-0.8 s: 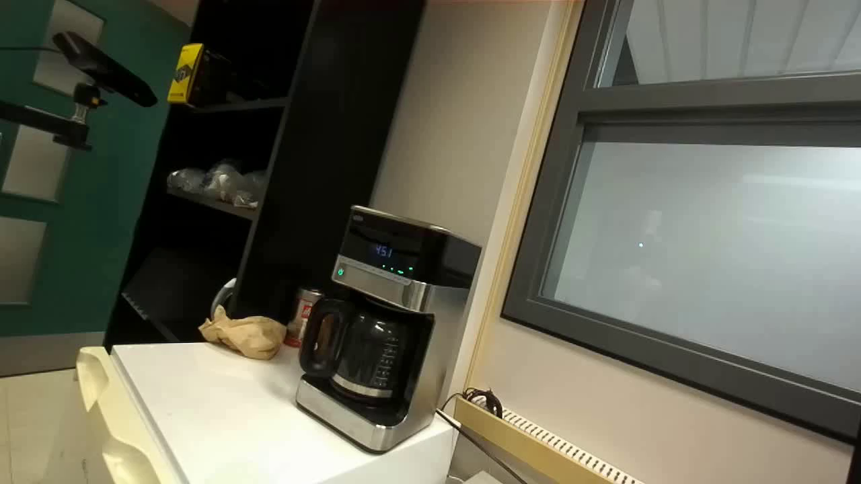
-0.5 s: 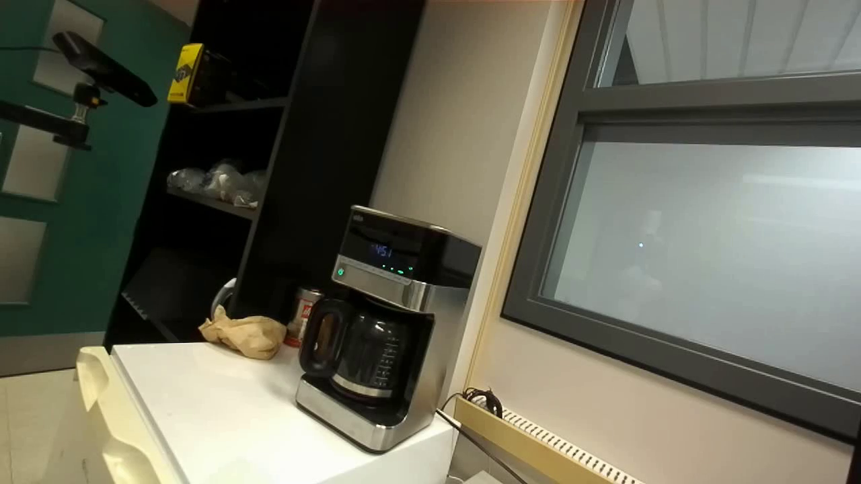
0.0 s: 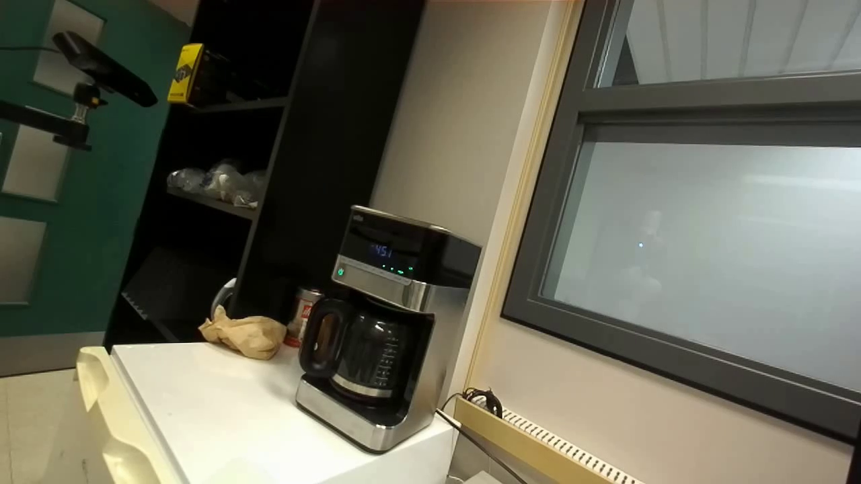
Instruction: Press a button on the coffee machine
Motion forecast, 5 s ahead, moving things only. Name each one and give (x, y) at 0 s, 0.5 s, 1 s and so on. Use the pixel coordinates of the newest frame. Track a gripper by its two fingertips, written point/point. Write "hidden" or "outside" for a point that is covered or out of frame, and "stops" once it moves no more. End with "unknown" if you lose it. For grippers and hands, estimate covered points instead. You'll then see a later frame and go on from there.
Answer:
gripper: outside outside outside/(83, 54) (289, 139)/(233, 157) (334, 178)/(327, 180) (353, 194)/(352, 195) (363, 250)/(362, 250) (369, 279)/(368, 279) (382, 279)/(381, 279) (393, 278)/(392, 278) (395, 285)/(395, 285)

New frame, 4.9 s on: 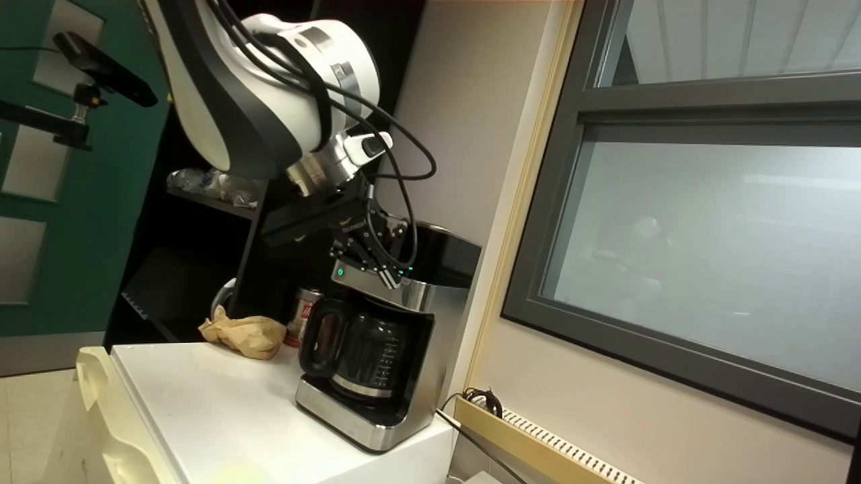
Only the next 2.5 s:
gripper: (395, 285)/(395, 285) (395, 285)/(395, 285) (395, 285)/(395, 285) (394, 285)/(394, 285) (383, 284)/(382, 284) (362, 269)/(361, 269)

